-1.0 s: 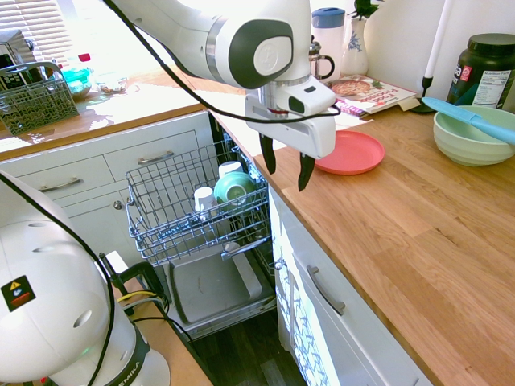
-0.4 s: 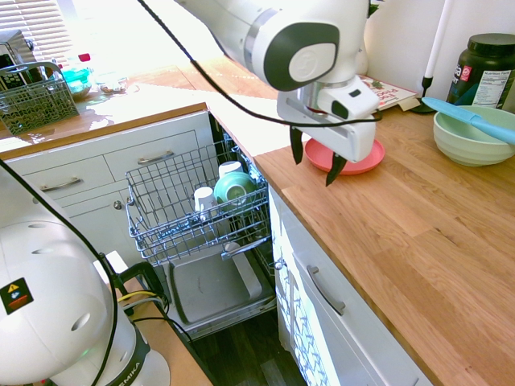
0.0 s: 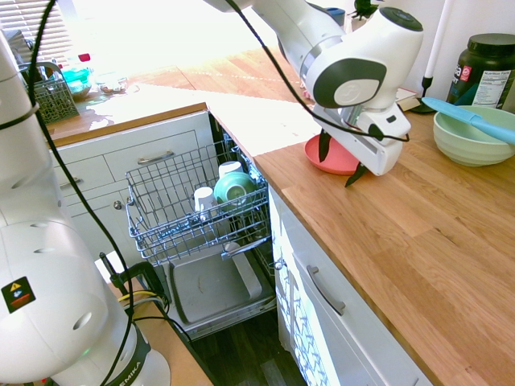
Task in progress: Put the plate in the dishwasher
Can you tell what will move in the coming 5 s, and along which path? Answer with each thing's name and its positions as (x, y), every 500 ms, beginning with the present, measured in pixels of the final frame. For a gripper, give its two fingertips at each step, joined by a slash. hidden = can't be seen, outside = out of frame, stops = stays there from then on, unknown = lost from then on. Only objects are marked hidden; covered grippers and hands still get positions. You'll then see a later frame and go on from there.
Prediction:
red plate: (344, 152) (344, 152) (344, 152) (342, 152) (333, 151) (316, 151) (267, 158) (218, 165) (182, 172) (180, 182) (182, 187)
robot gripper: (321, 162)/(346, 187) (337, 157)/(359, 183) (343, 161)/(360, 182) (348, 167)/(356, 178) (349, 166)/(352, 173) (339, 157)/(341, 164) (282, 152)/(283, 157) (226, 148)/(225, 151) (183, 146)/(181, 149) (179, 156)/(176, 158) (167, 156)/(162, 161)

